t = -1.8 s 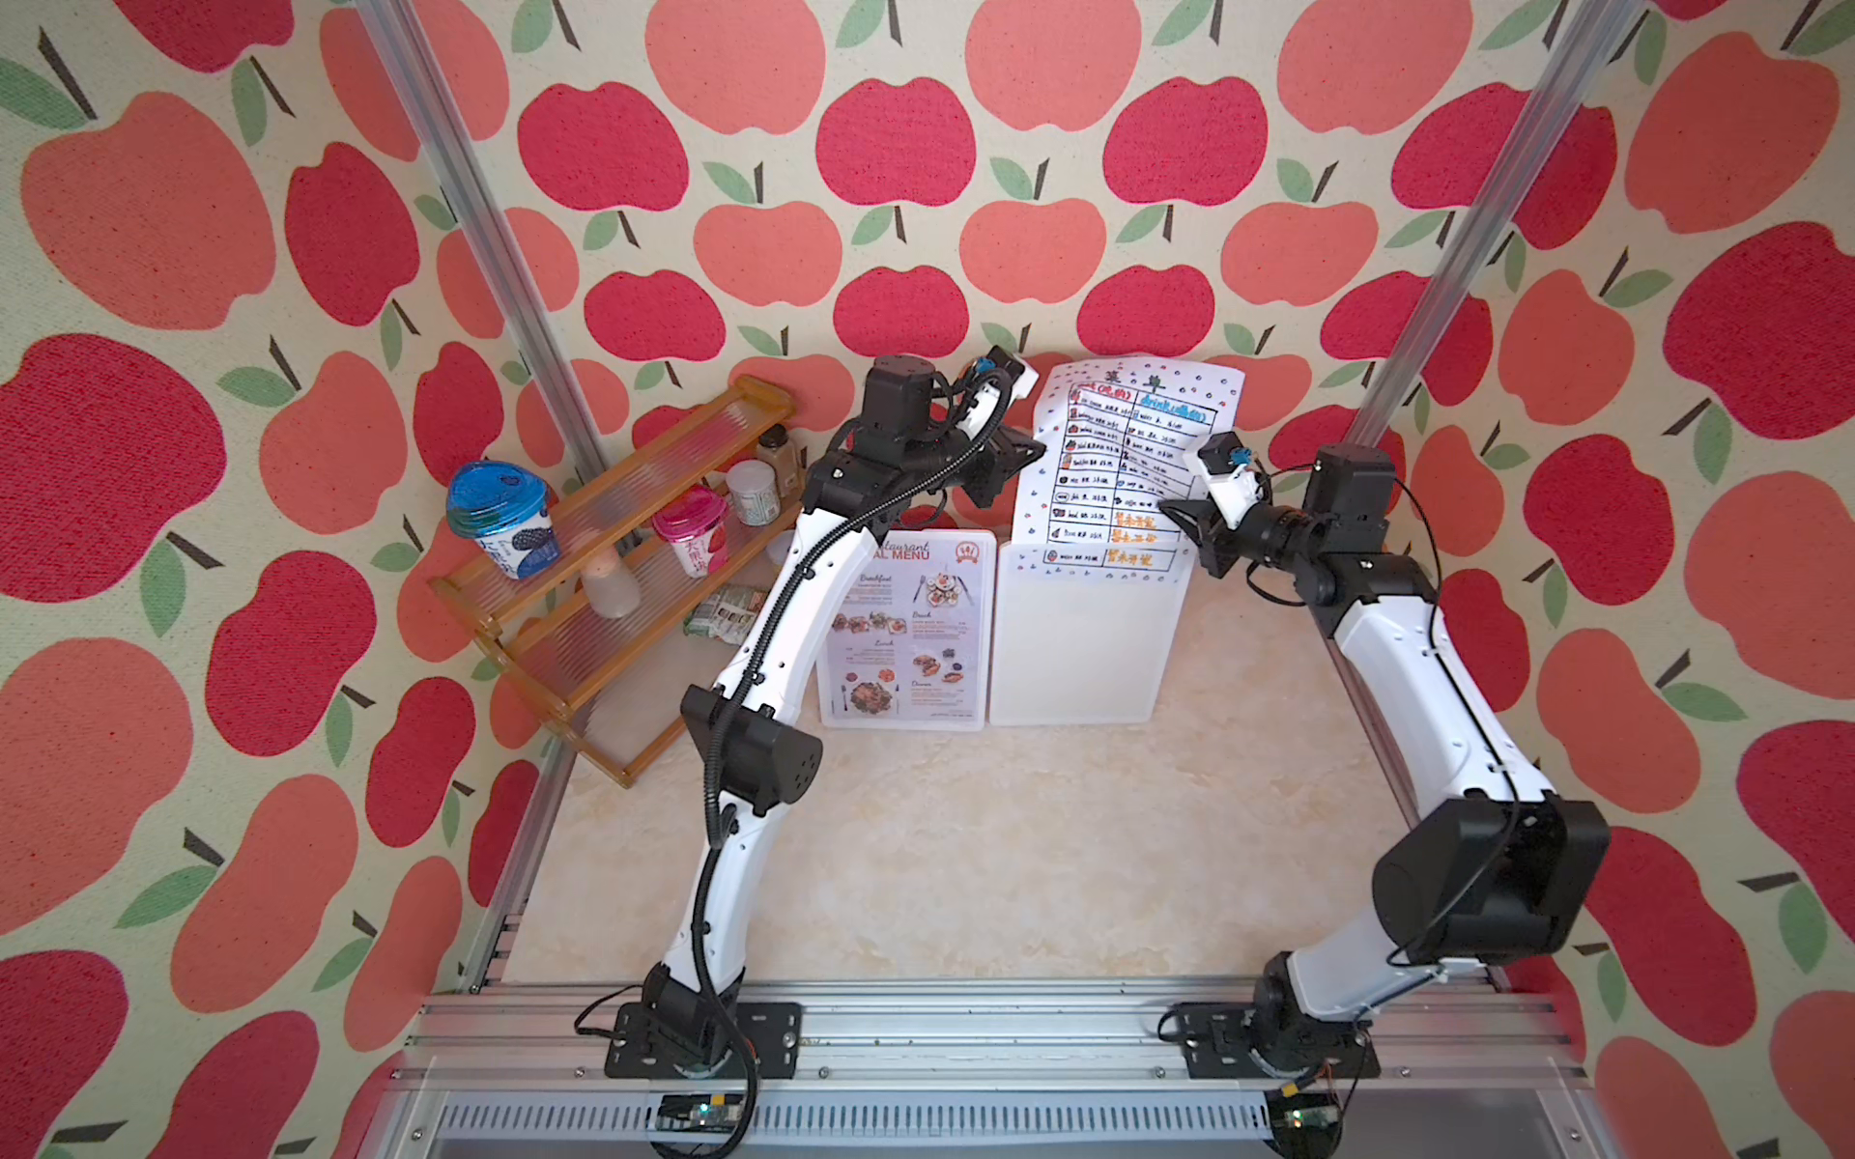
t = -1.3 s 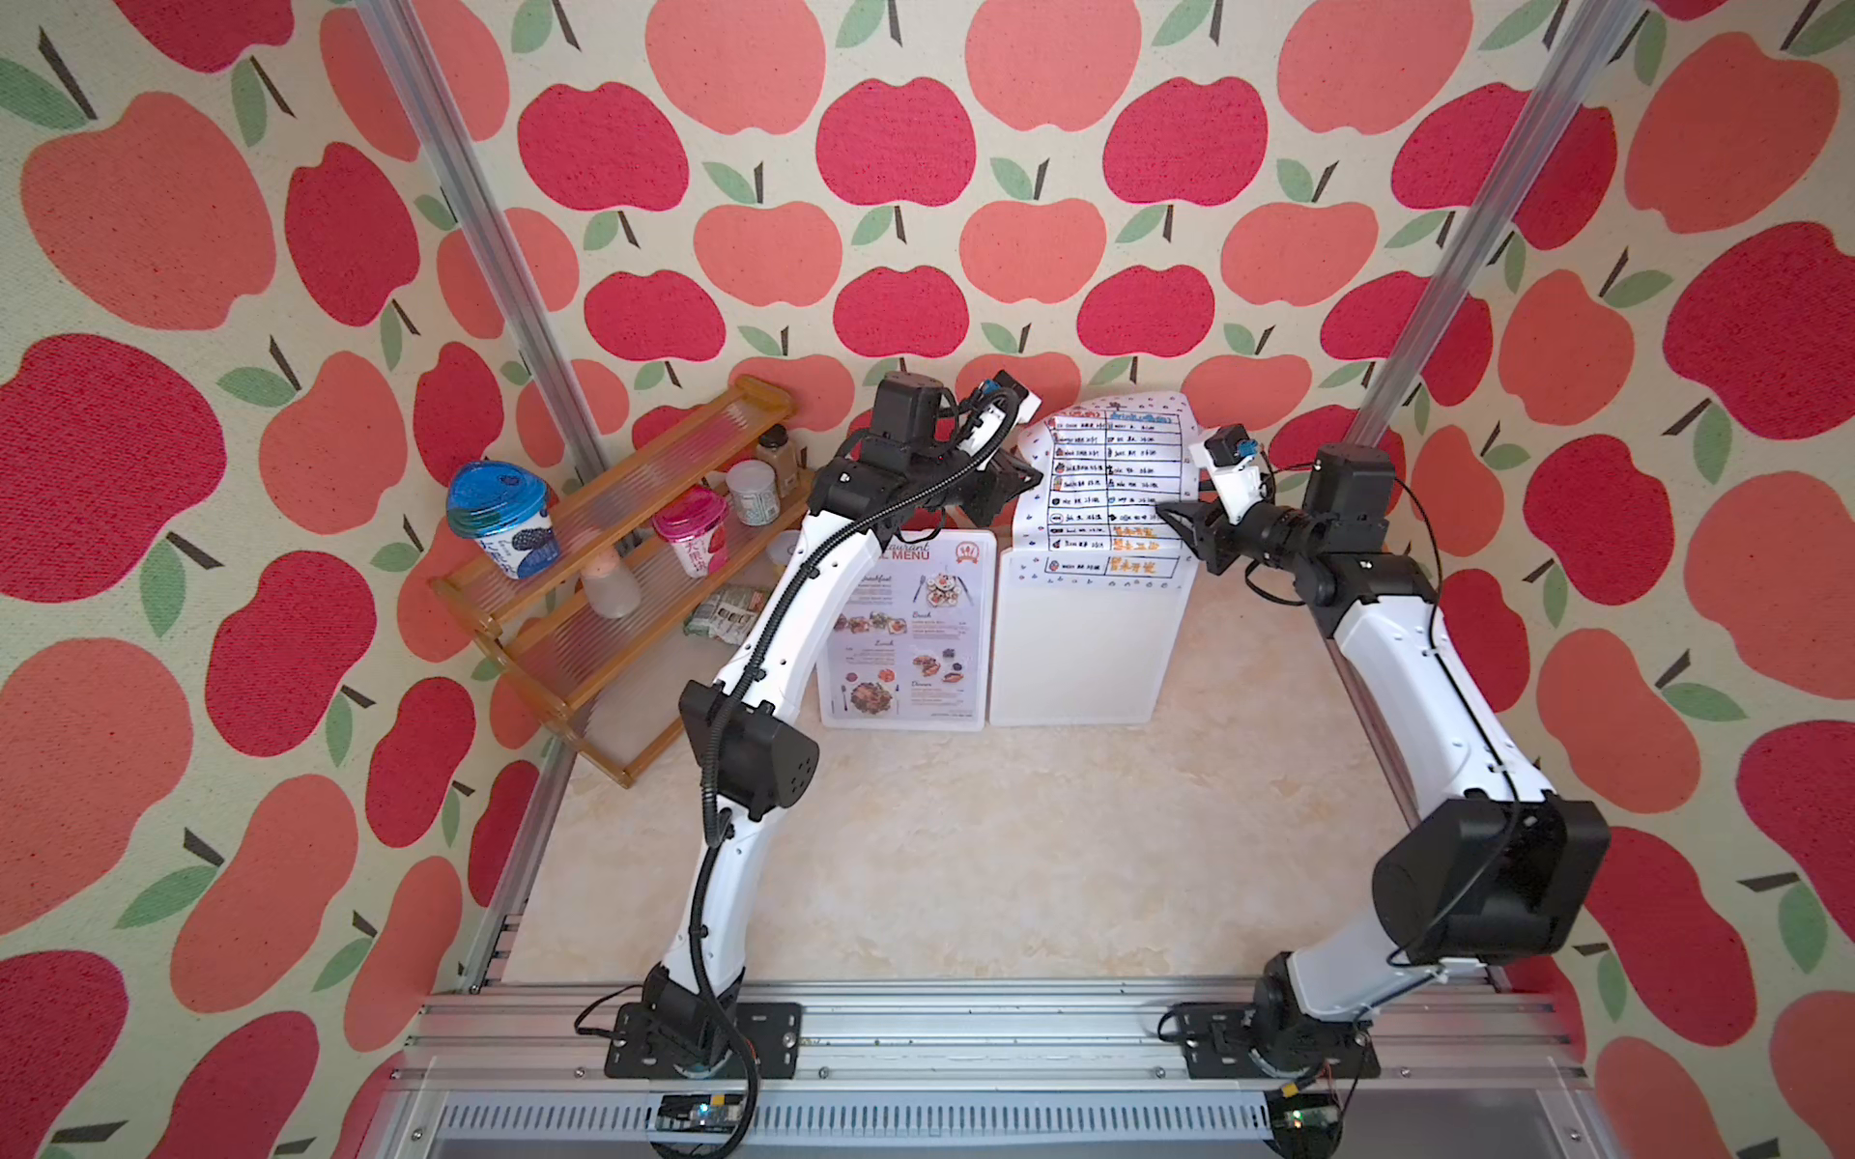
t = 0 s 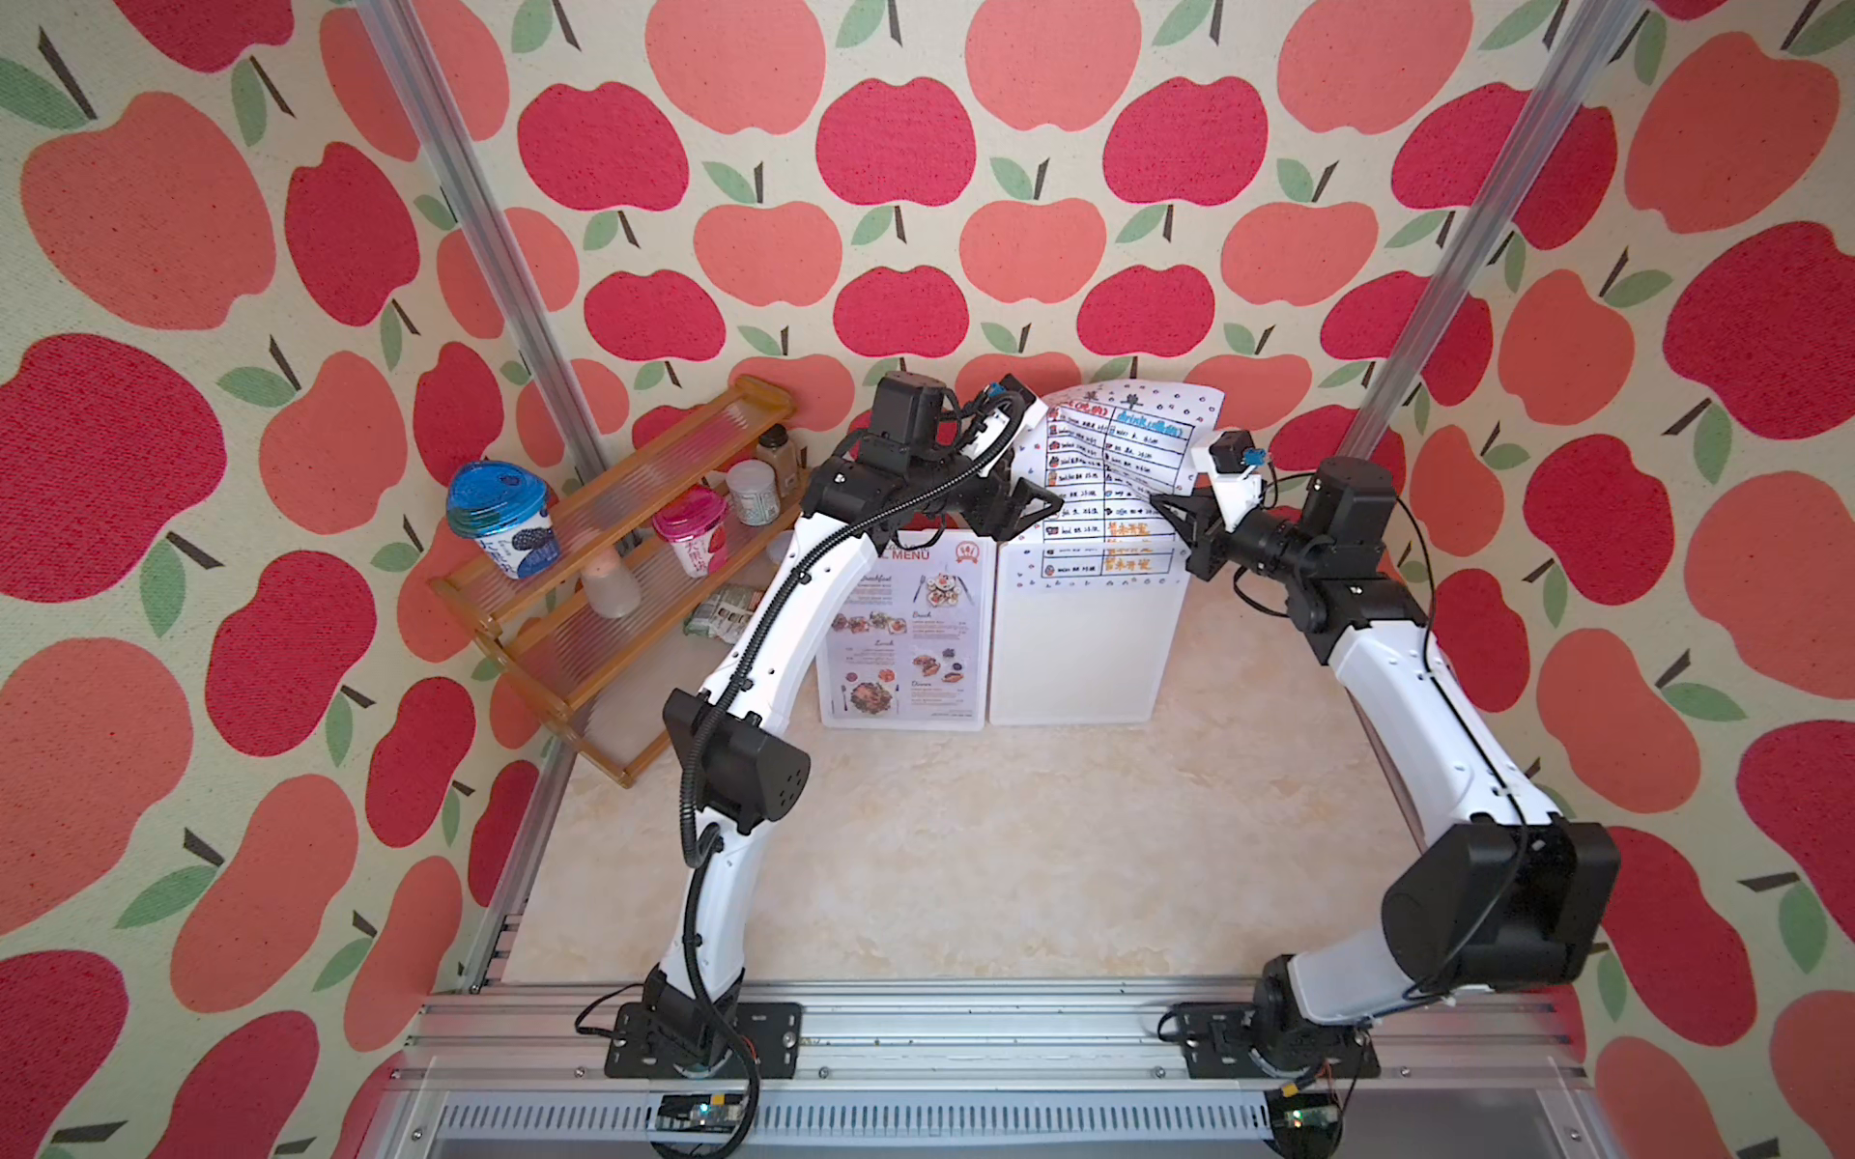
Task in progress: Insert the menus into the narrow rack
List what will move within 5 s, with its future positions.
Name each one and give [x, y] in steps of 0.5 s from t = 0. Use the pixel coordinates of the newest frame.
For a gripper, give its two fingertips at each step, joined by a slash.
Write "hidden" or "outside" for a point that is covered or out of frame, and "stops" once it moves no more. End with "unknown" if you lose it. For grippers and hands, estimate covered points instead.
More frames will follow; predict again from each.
left gripper: [1067, 504]/[1064, 498] [1061, 498]/[1058, 493] [1055, 487]/[1052, 484] [1055, 488]/[1052, 485] [1054, 505]/[1051, 502] [1051, 504]/[1048, 501] [1050, 475]/[1047, 472] [1044, 465]/[1041, 462] [1047, 465]/[1044, 462] [1054, 470]/[1051, 467] [1062, 480]/[1059, 477]

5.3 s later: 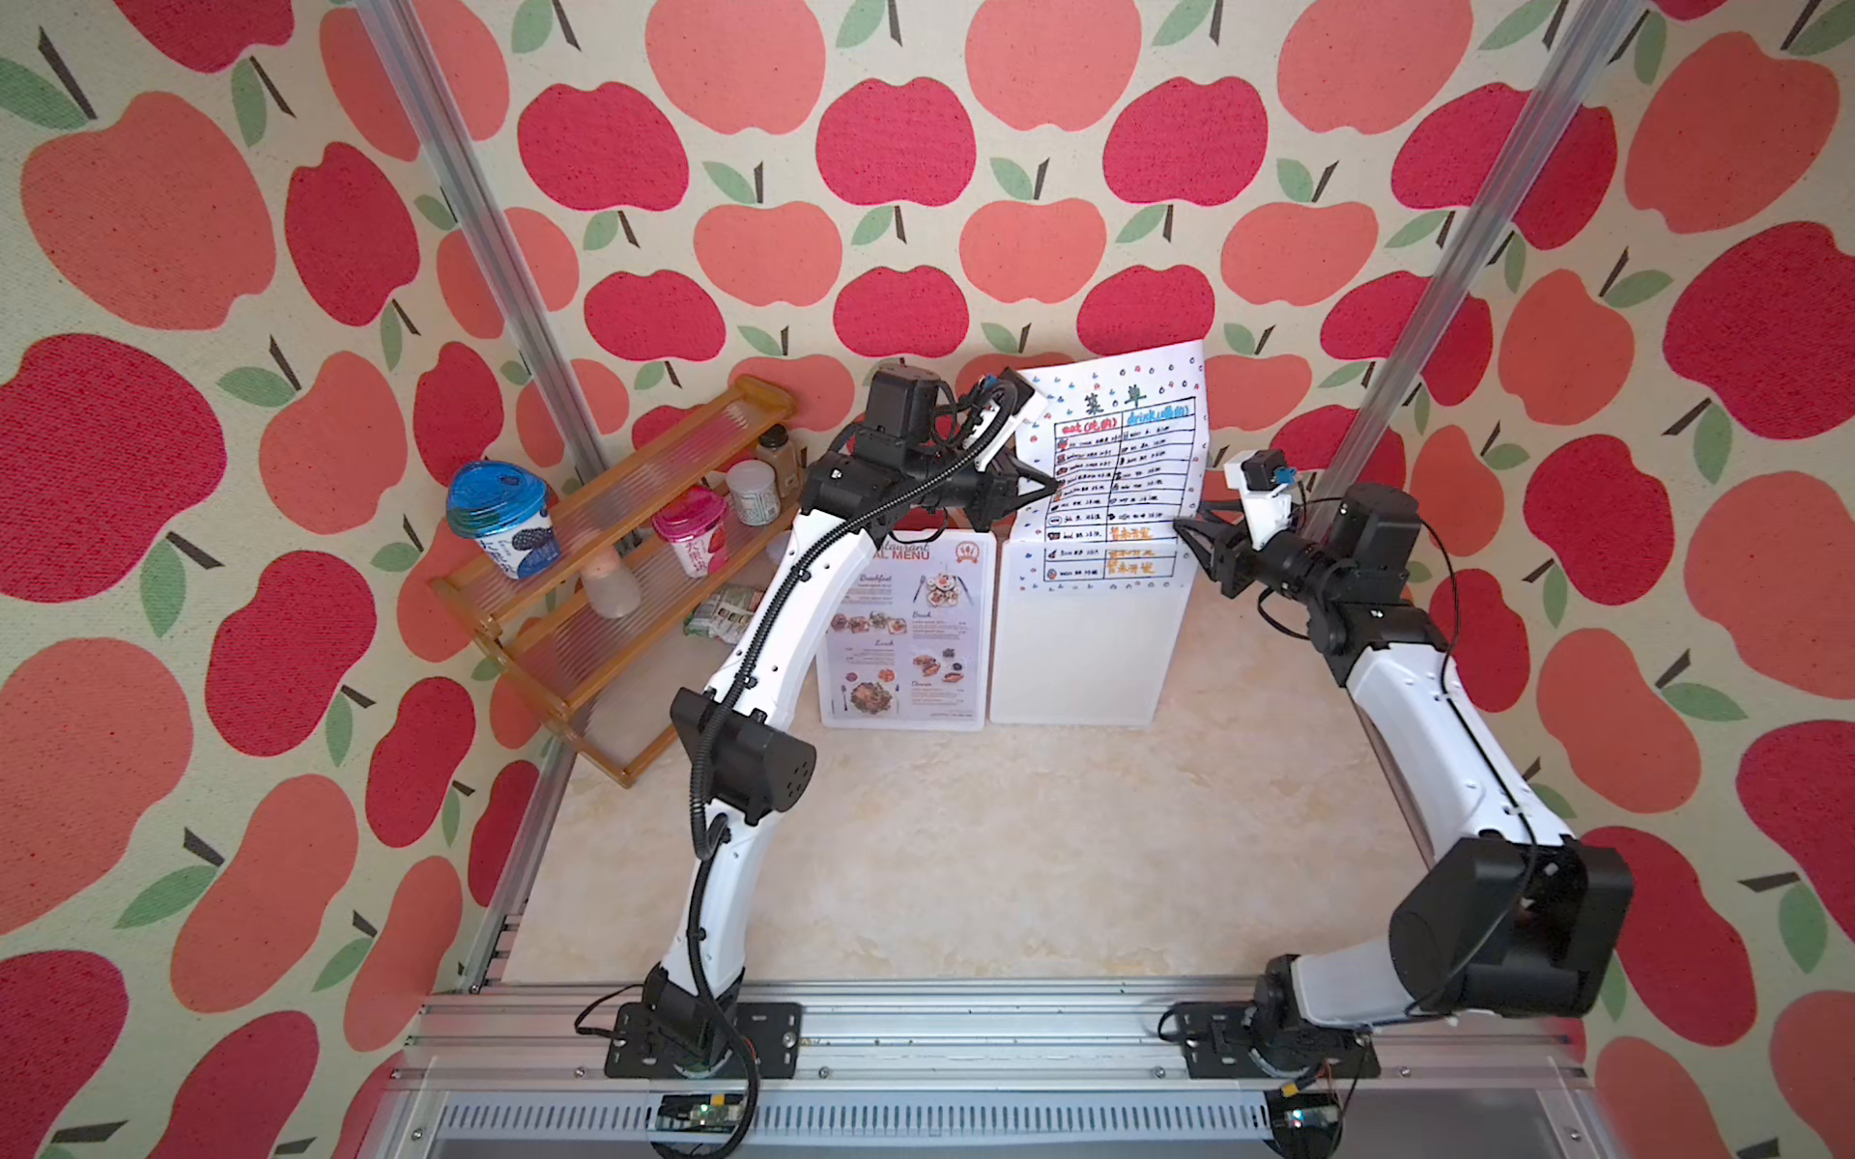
left gripper: [1064, 487]/[1061, 484] [1062, 489]/[1059, 486] [1061, 490]/[1058, 487] [1061, 490]/[1058, 487] [1072, 499]/[1069, 496] [1068, 504]/[1065, 501] [1063, 507]/[1060, 504] [1059, 510]/[1056, 507] [1055, 513]/[1052, 510] [1059, 527]/[1056, 524] [1058, 510]/[1055, 507]

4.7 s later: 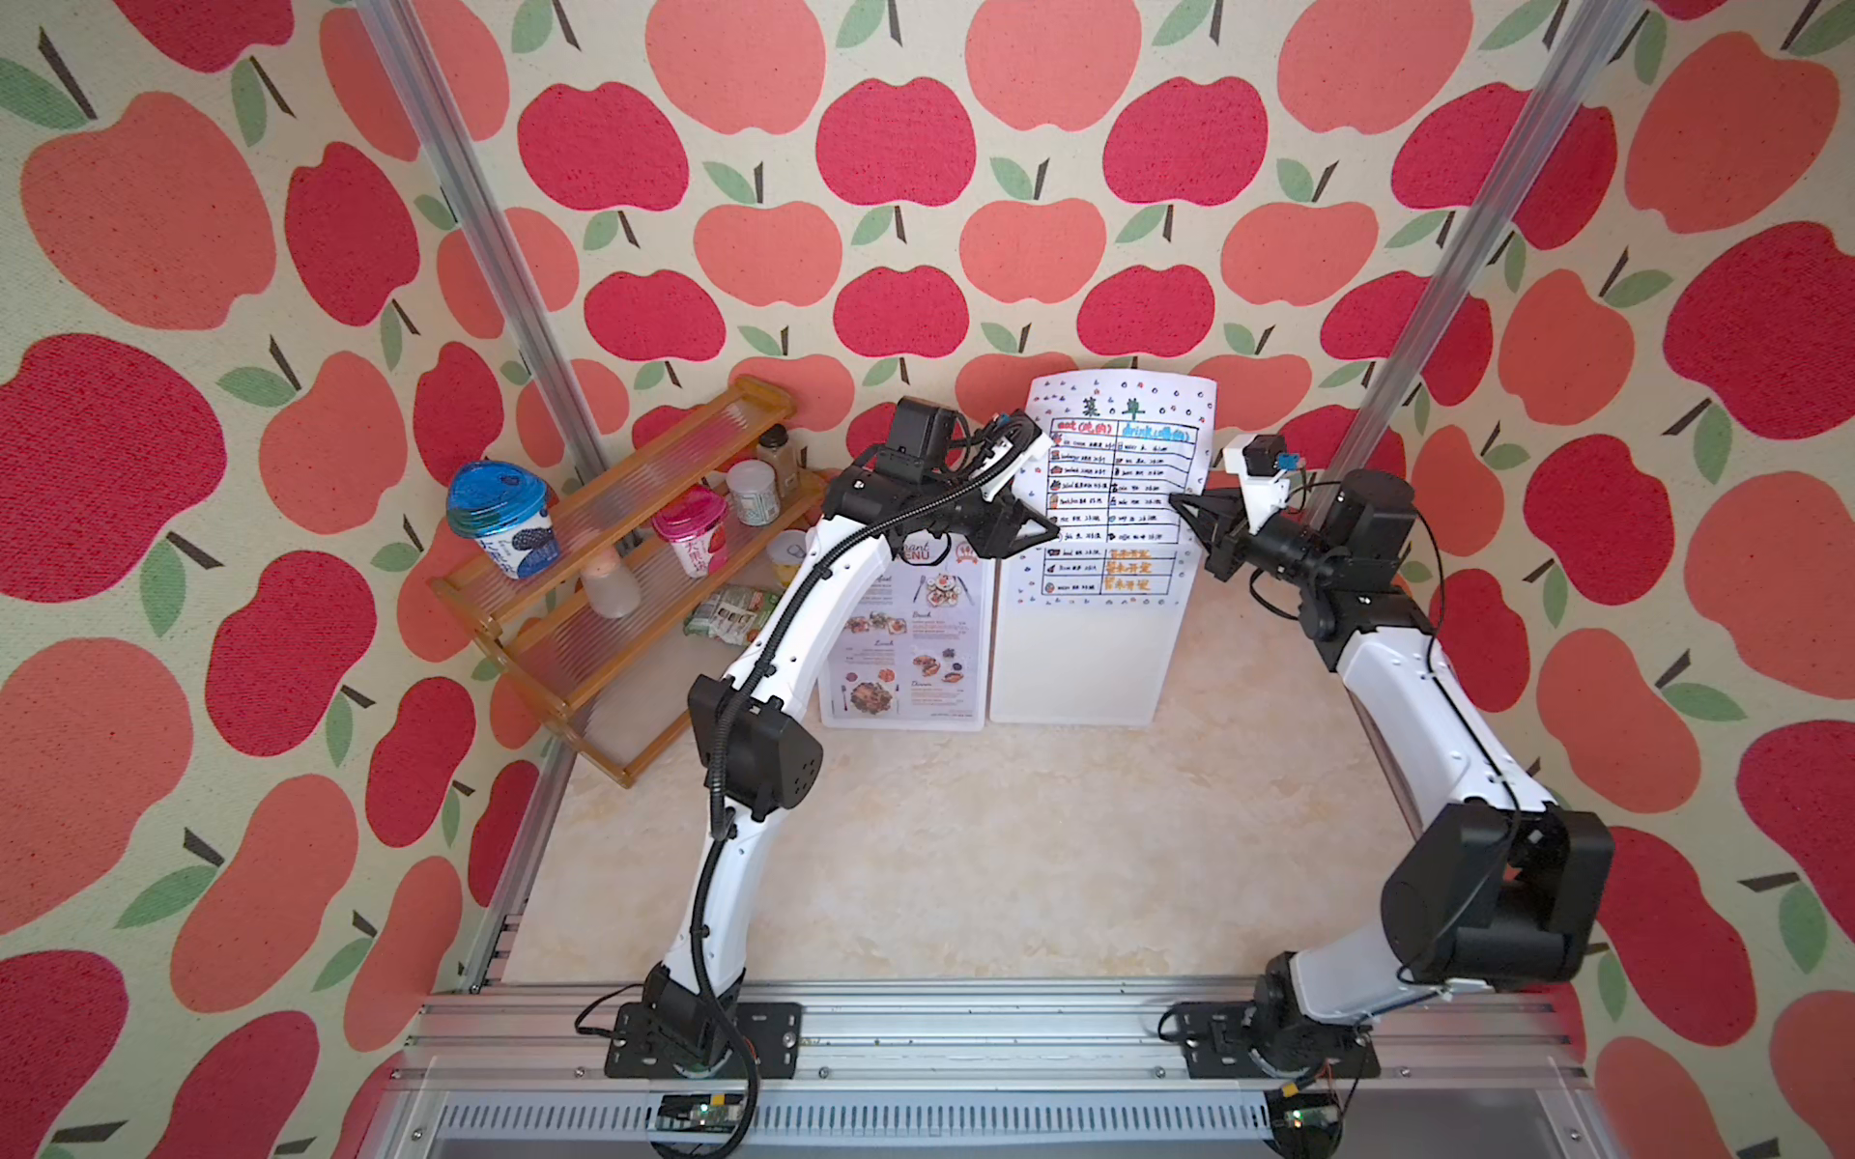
left gripper: [1061, 533]/[1058, 530] [1056, 495]/[1053, 492] [1050, 489]/[1048, 486] [1052, 500]/[1050, 497] [1059, 509]/[1056, 505] [1064, 502]/[1061, 497] [1055, 464]/[1052, 459] [1056, 482]/[1053, 479] [1062, 499]/[1059, 497] stops

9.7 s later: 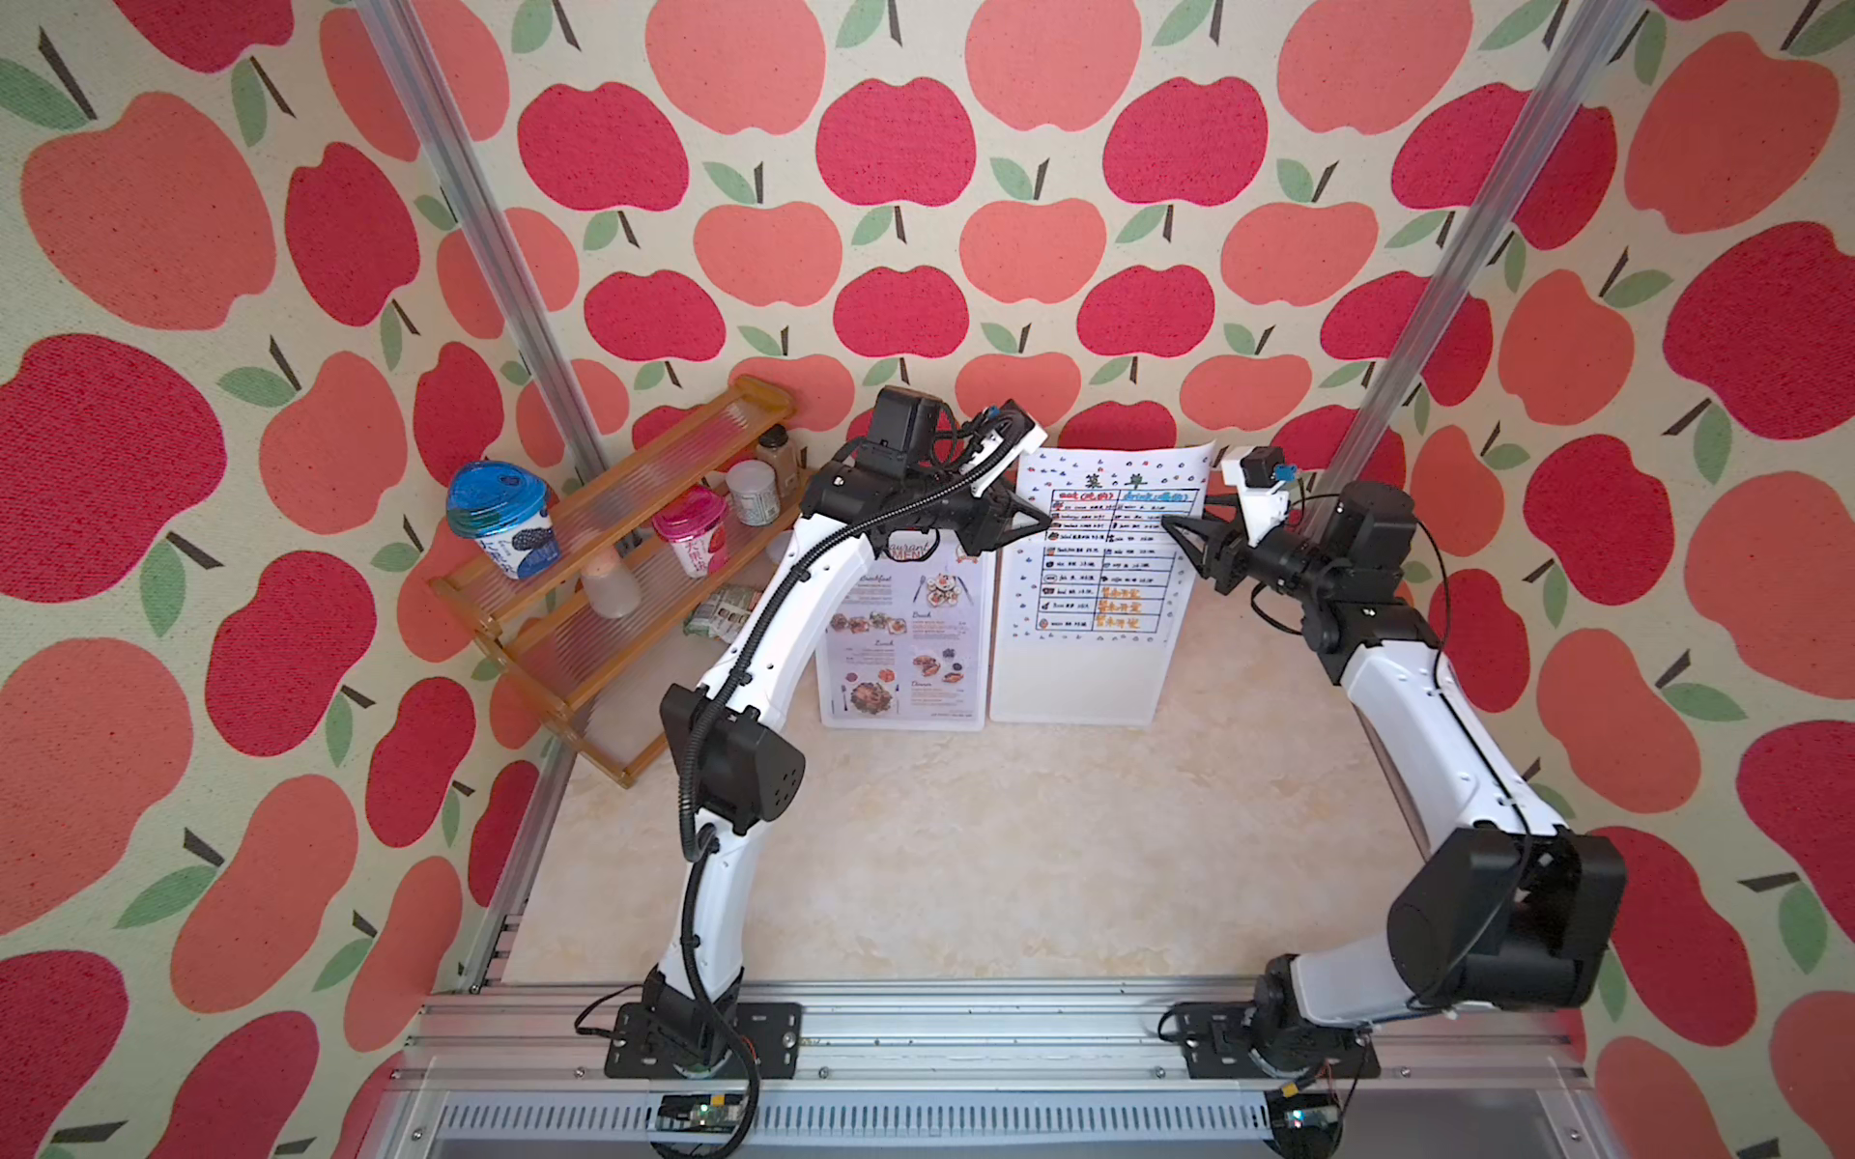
right gripper: [1159, 519]/[1203, 498] [1159, 517]/[1203, 496] [1159, 516]/[1203, 493] [1136, 520]/[1181, 522] [1137, 482]/[1160, 475] [1123, 472]/[1140, 463] [1120, 459]/[1138, 453] [1122, 449]/[1139, 446] [1123, 460]/[1140, 454] stops

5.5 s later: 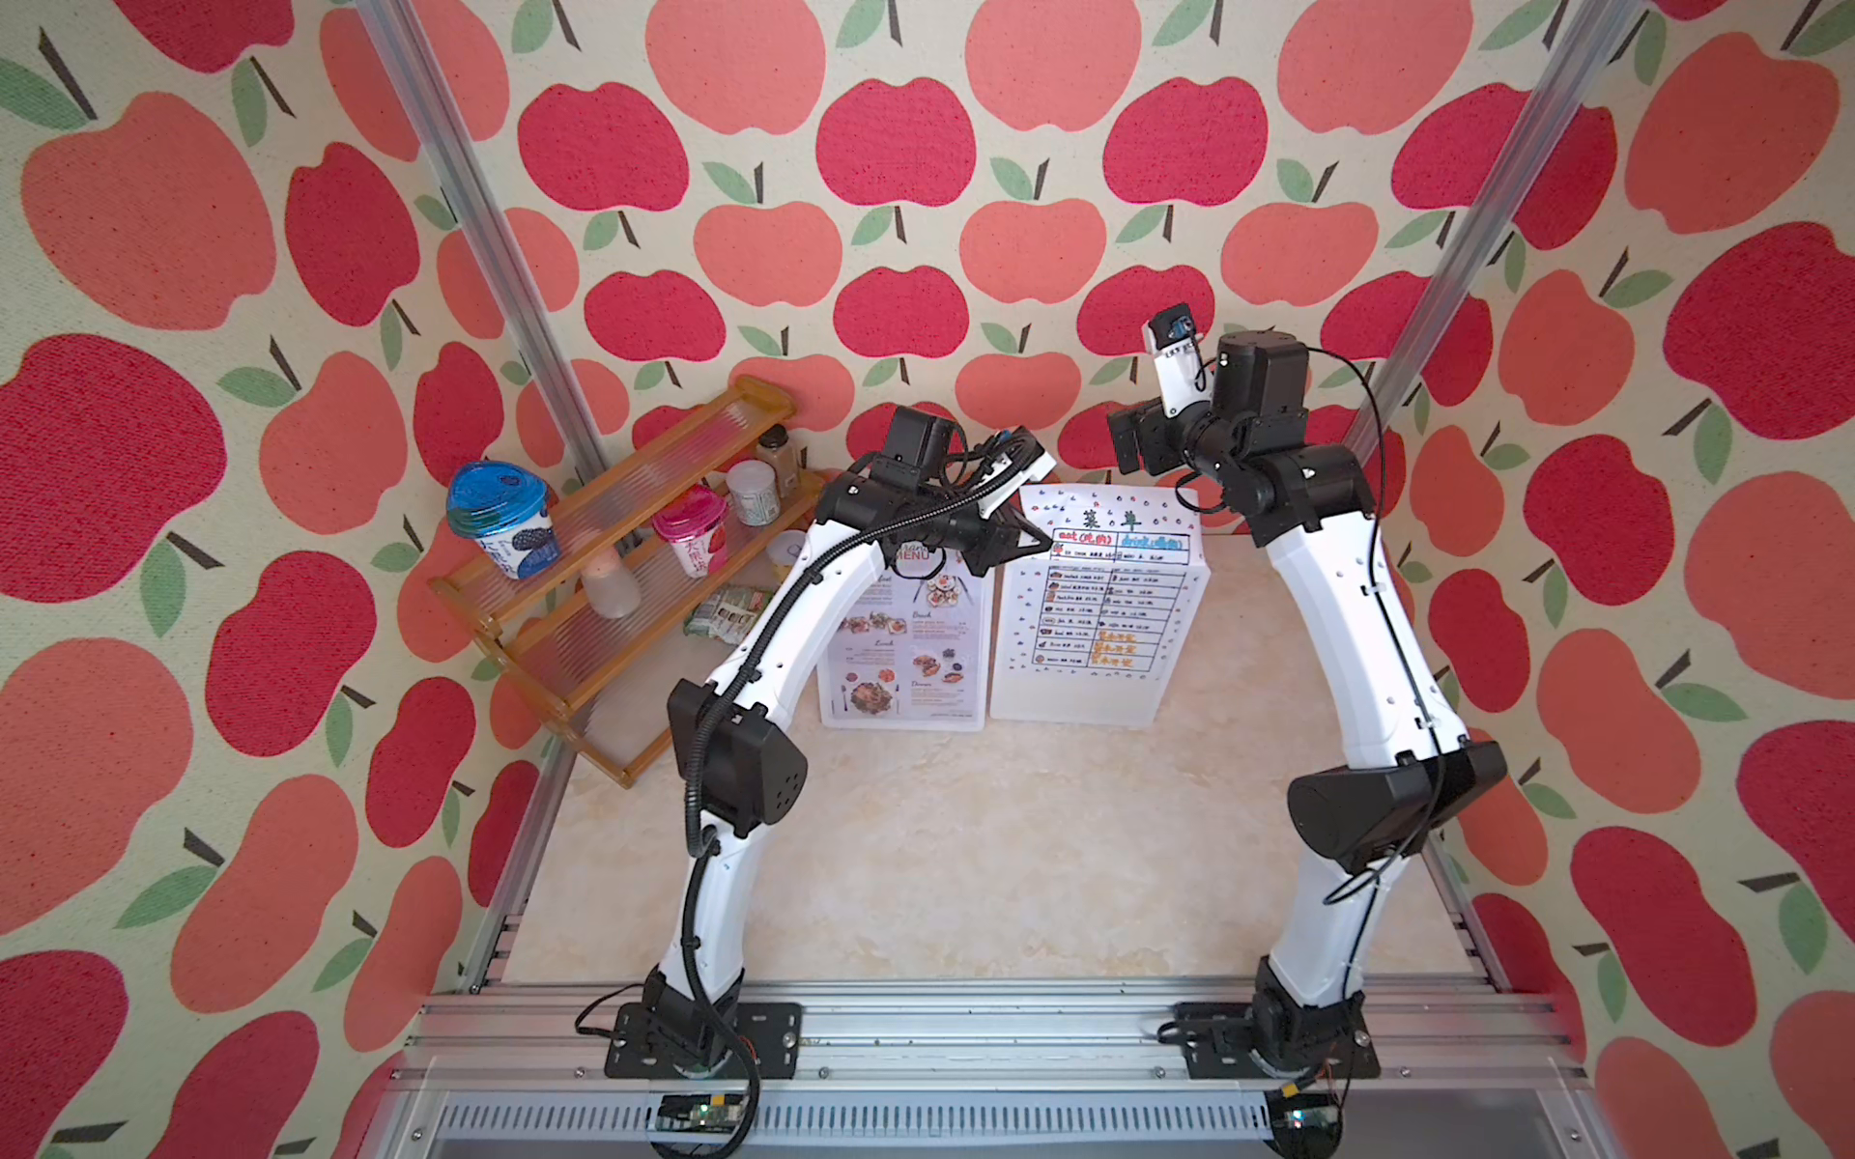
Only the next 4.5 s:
white dotted menu sheet: [1104, 579] [1103, 577] [1102, 575] [1101, 575] [1101, 580] [1100, 584] [1098, 588] [1095, 594] [1093, 607] [1091, 621]
left gripper: [1055, 545]/[1052, 542] [1054, 535]/[1051, 531] [1053, 525]/[1050, 520] [1052, 521]/[1049, 516] [1050, 527]/[1047, 523] [1050, 531]/[1047, 528] [1051, 534]/[1048, 531] [1049, 536]/[1044, 531] [1036, 535]/[1016, 521] [1023, 534]/[988, 511]
right gripper: [1125, 472]/[1145, 466] [1121, 480]/[1143, 474] [1118, 488]/[1140, 482] [1117, 495]/[1140, 489] [1118, 501]/[1141, 495] [1119, 508]/[1142, 502] [1121, 517]/[1142, 509] [1121, 527]/[1141, 519] [1116, 540]/[1138, 533] [1112, 554]/[1135, 548]

